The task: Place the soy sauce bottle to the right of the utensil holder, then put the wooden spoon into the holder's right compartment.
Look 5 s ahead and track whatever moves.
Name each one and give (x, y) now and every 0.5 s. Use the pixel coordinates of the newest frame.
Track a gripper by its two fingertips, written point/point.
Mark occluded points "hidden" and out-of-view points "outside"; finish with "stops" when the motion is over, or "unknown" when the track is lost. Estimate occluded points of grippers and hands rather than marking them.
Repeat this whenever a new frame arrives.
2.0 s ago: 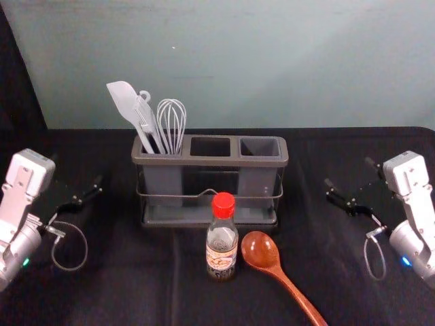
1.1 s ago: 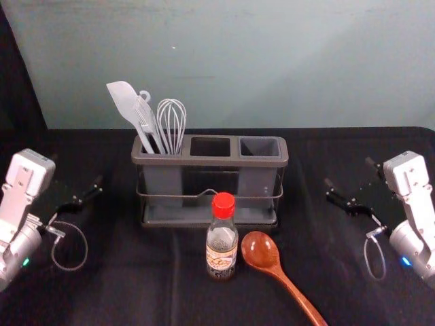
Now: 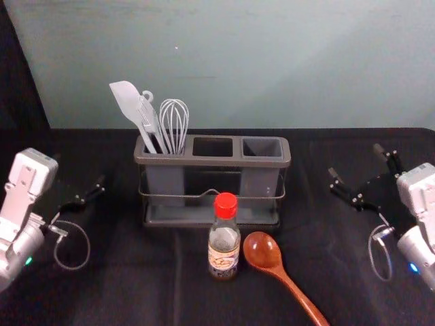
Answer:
soy sauce bottle with red cap: (224, 238) (224, 238) (224, 238) (224, 238) (224, 238) (224, 238) (224, 238) (224, 238) (224, 238) (227, 236) (248, 236)
robot's right gripper: (332, 171)/(374, 147) (318, 184)/(359, 159) (261, 234)/(288, 197) (228, 240)/(252, 201) (209, 228)/(233, 190) (205, 223)/(229, 185) (205, 223)/(230, 185) (208, 215)/(224, 190) (213, 210)/(222, 195) (213, 210)/(222, 195) (234, 207)/(244, 191)

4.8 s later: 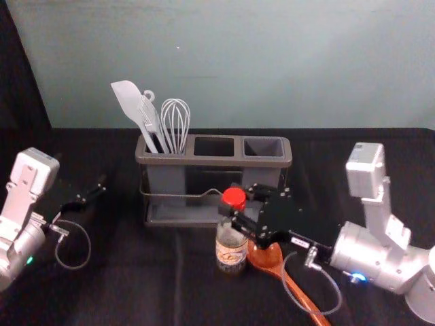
soy sauce bottle with red cap: (232, 233) (273, 241) (314, 241) (343, 225) (348, 201) (336, 177) (323, 169) (319, 170) (317, 172) (315, 173) (313, 174)
robot's right gripper: (220, 205)/(230, 190) (265, 220)/(275, 204) (319, 207)/(331, 193) (350, 192)/(362, 182) (353, 169)/(365, 159) (337, 142)/(349, 133) (321, 135)/(333, 126) (315, 137)/(326, 129) (313, 139)/(324, 131) (310, 140)/(321, 132) (307, 142)/(318, 133)

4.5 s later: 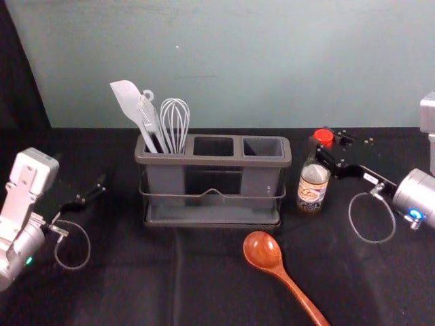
robot's right gripper: (310, 140)/(321, 132) (307, 142)/(318, 133) (306, 143)/(317, 135) (305, 144)/(317, 136) (299, 148)/(322, 131) (304, 145)/(335, 123) (318, 136)/(352, 111) (302, 170)/(330, 134) (252, 233)/(280, 201) (258, 264)/(285, 235) (263, 274)/(288, 244)

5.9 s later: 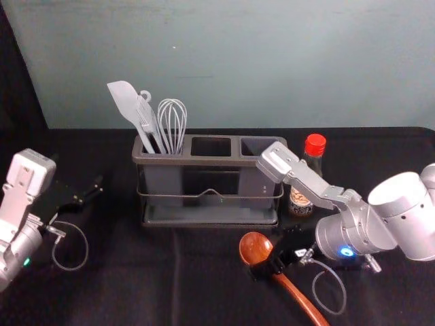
wooden spoon: (278, 274) (277, 274) (277, 274) (277, 274) (277, 274) (278, 274) (279, 273) (273, 257) (270, 216) (269, 155) (267, 101)
robot's right gripper: (248, 272)/(272, 242) (246, 270)/(270, 240) (244, 269)/(267, 238) (241, 268)/(264, 236) (241, 268)/(263, 236) (242, 266)/(262, 238) (243, 266)/(262, 238) (233, 242)/(253, 211) (229, 200)/(254, 163) (227, 134)/(257, 92) (233, 68)/(266, 30)

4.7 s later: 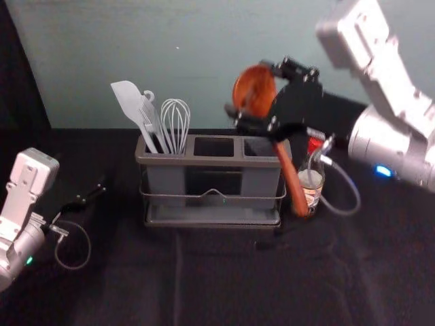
wooden spoon: (269, 128) (266, 82) (259, 66) (248, 68) (241, 74) (245, 87) (254, 94) (262, 102) (267, 109) (264, 124) (260, 141)
robot's right gripper: (229, 105)/(260, 64) (230, 56)/(262, 19) (221, 45)/(251, 9) (211, 50)/(238, 15) (203, 56)/(229, 23) (206, 70)/(232, 37) (218, 75)/(245, 40) (231, 83)/(259, 47) (239, 88)/(268, 53) (240, 102)/(268, 71) (236, 121)/(263, 91)

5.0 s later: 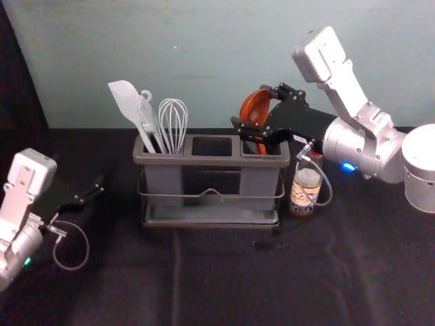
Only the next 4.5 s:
wooden spoon: (260, 141) (260, 144) (256, 147) (254, 147) (251, 148) stops
robot's right gripper: (236, 121)/(263, 91) (236, 122)/(263, 92) (235, 124)/(266, 89) (241, 124)/(276, 89) (273, 144)/(317, 113) (301, 172)/(352, 153) (308, 195)/(356, 187) (302, 201)/(348, 192) stops

